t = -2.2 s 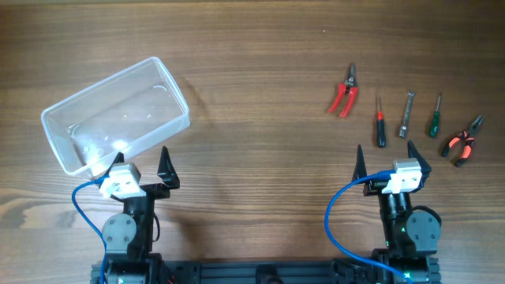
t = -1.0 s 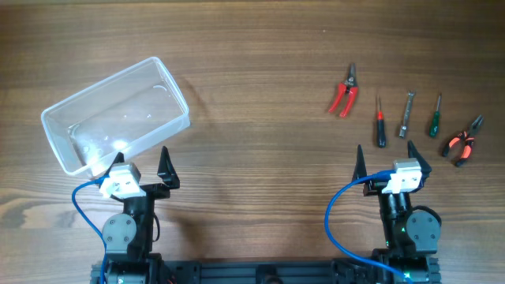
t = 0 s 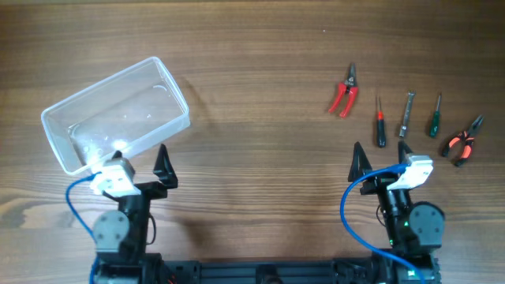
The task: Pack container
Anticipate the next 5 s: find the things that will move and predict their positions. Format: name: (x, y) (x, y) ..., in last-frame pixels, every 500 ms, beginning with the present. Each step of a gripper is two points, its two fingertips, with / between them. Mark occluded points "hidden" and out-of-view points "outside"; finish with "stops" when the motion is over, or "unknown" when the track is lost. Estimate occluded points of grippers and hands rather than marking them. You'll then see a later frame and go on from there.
clear plastic container: (116, 117) (116, 117) (116, 117) (118, 116) (119, 111) (138, 98) (193, 94) (261, 106) (257, 108) stops
robot's left gripper: (121, 151)/(162, 145) (50, 148)/(91, 114) (19, 151)/(48, 113) (55, 158)/(84, 136) (66, 151)/(75, 145) (75, 147)/(75, 146) (154, 101)/(154, 101) (196, 105)/(196, 105) (197, 106)/(198, 106) (186, 114)/(208, 114) (146, 60)/(191, 62)
robot's right gripper: (357, 144)/(397, 142) (347, 119)/(385, 122) (346, 124)/(385, 129) (346, 130)/(385, 134) (346, 130)/(385, 134) (347, 130)/(385, 134) (369, 111)/(413, 120) (370, 116)/(413, 125) (369, 119)/(413, 127) (369, 119)/(413, 128) (380, 116)/(425, 131)

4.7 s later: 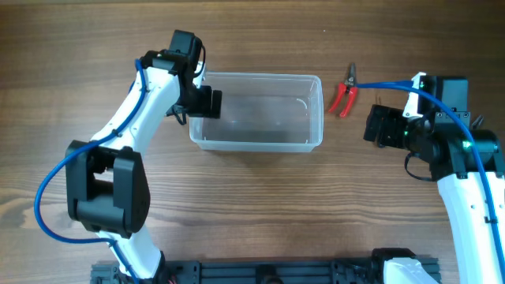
robot's left gripper: (180, 112)/(215, 113) (75, 78)/(124, 65) (39, 98)/(82, 73) (42, 101)/(85, 77) (43, 103)/(86, 79) (44, 107)/(87, 82) (44, 107)/(87, 83) (56, 106)/(101, 89) (60, 104)/(106, 96) stops
robot's right gripper: (369, 119)/(413, 128) (427, 100)/(473, 127) (431, 108)/(471, 130) (426, 108)/(462, 126) (419, 108)/(453, 123) (420, 113)/(453, 129) (431, 121)/(440, 125) (433, 122)/(438, 124) (433, 122)/(437, 124) (365, 69)/(369, 68) (270, 107)/(271, 104)

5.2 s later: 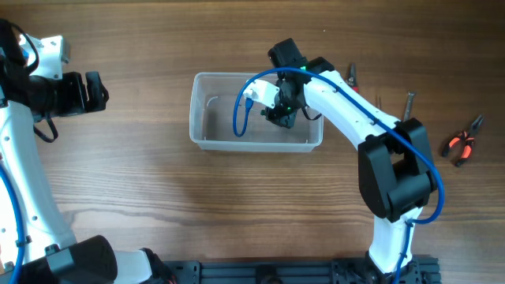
orange and black pliers: (463, 142) (463, 142) (463, 142) (463, 142) (462, 141) (457, 135) (452, 125) hidden (268, 113) stops
robot's right gripper: (270, 118)/(271, 114) (273, 106)/(283, 91) (472, 84)/(498, 109) (447, 125)/(468, 148) (436, 128)/(456, 147) (445, 136)/(447, 137) (426, 95)/(429, 96) (276, 97)/(277, 94) (271, 126)/(274, 119) (297, 58)/(326, 39) (412, 92)/(443, 105)

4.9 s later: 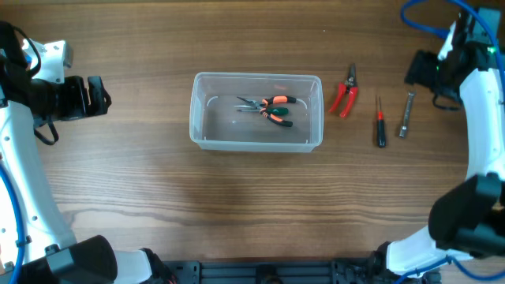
silver socket wrench: (407, 114) (407, 114) (408, 115) (410, 115) (408, 88) hidden hidden hidden (267, 128) stops
robot's right gripper: (412, 76)/(444, 88) (398, 114)/(425, 126) (401, 118)/(416, 125) (406, 121)/(407, 122) (404, 99)/(405, 99) (302, 96)/(303, 95) (271, 135)/(271, 133) (269, 114)/(290, 93) (405, 83)/(448, 94) (370, 128)/(405, 128) (373, 131)/(408, 131)

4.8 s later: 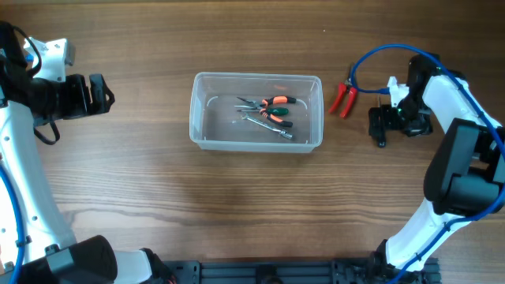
red and black screwdriver: (380, 124) (380, 124) (385, 124) (378, 123) (325, 118) (271, 112) (257, 116) (254, 123) (250, 129) stops
robot's right gripper: (371, 133)/(406, 132) (373, 133)/(404, 133) (382, 132)/(394, 133) (385, 132)/(390, 132) (372, 92)/(377, 91) (265, 108)/(266, 103) (258, 139)/(260, 122) (255, 80)/(283, 52) (367, 64)/(404, 78) (351, 105)/(384, 118) (345, 106)/(378, 114)

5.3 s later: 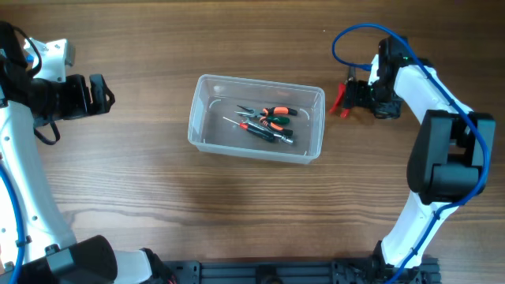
red-handled snips: (346, 92) (357, 92) (361, 91) (355, 100) (334, 130) (334, 132) (334, 133) (334, 133) (334, 133) (338, 131) (346, 129)
robot's right gripper: (346, 105)/(378, 112) (365, 109)/(372, 110) (367, 110)/(370, 110) (367, 100)/(370, 100) (339, 75)/(339, 75) (363, 74)/(382, 76) (351, 109)/(383, 118) (343, 131)/(372, 136) (339, 138)/(367, 140) (344, 136)/(360, 136) (350, 134)/(354, 134)

